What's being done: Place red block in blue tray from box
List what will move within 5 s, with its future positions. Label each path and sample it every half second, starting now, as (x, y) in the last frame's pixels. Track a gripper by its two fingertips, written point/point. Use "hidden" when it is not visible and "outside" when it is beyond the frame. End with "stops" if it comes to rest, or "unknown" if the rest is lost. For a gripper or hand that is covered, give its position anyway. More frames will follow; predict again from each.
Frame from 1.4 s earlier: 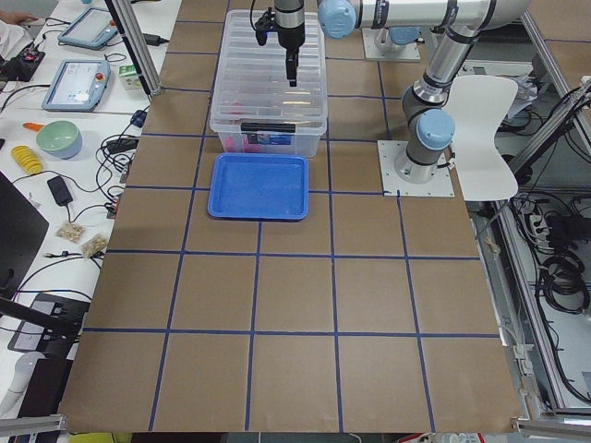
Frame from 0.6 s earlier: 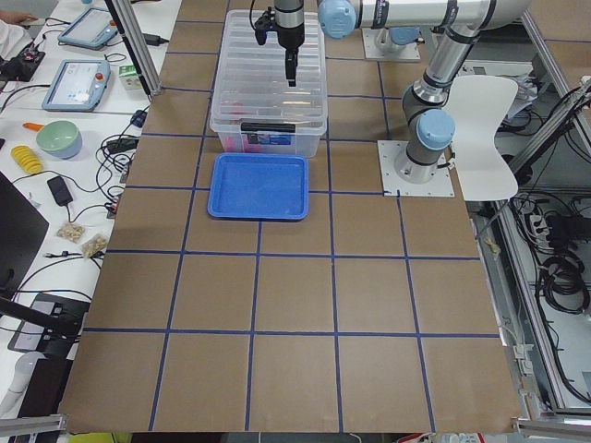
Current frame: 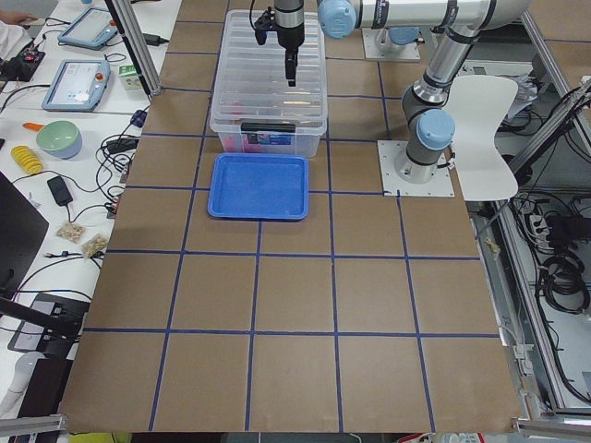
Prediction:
clear plastic box lid: (272, 66) (272, 66) (272, 66) (272, 66) (272, 57) (273, 47) (274, 42) (274, 38) (274, 34) (275, 32) (275, 30)
robot's right gripper: outside (276, 15)/(277, 2) (275, 19)/(275, 6) (275, 21)/(275, 8) (273, 16)/(273, 3) (274, 9)/outside (275, 4)/outside outside outside outside outside

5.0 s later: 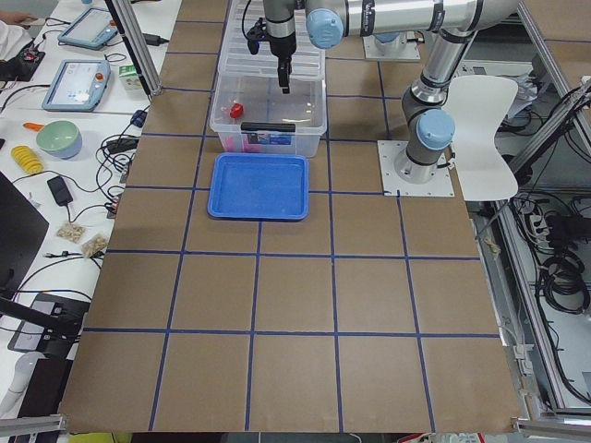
robot's left gripper: (287, 93)/(289, 74) (278, 104)/(280, 87) (274, 120)/(276, 105) (274, 126)/(276, 111) (273, 129)/(275, 115) (272, 132)/(275, 117) (273, 136)/(275, 122) (274, 139)/(276, 125) (273, 136)/(274, 129) (265, 122)/(266, 116) (260, 101)/(262, 94)

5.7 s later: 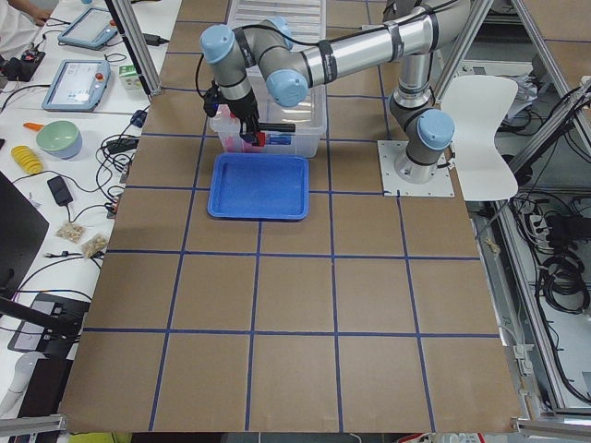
clear plastic box lid: (275, 30) (275, 30) (275, 30) (275, 30) (275, 30) (275, 30) (275, 33) (274, 41) (273, 48) (272, 55) (271, 60)
red block: (258, 139) (258, 169) (258, 179) (258, 186) stops
robot's left gripper: (257, 145)/(259, 137) (257, 176)/(259, 167) (259, 187)/(260, 178) (258, 193)/(260, 184) (259, 195)/(261, 187) (259, 195)/(261, 186) (253, 193)/(257, 172) (250, 167)/(254, 147) (259, 118)/(261, 99) (275, 93)/(276, 75) (277, 91)/(279, 73)
robot's right gripper: outside outside outside outside outside outside outside outside (284, 7)/outside (282, 16)/(285, 4) (280, 20)/(284, 8)

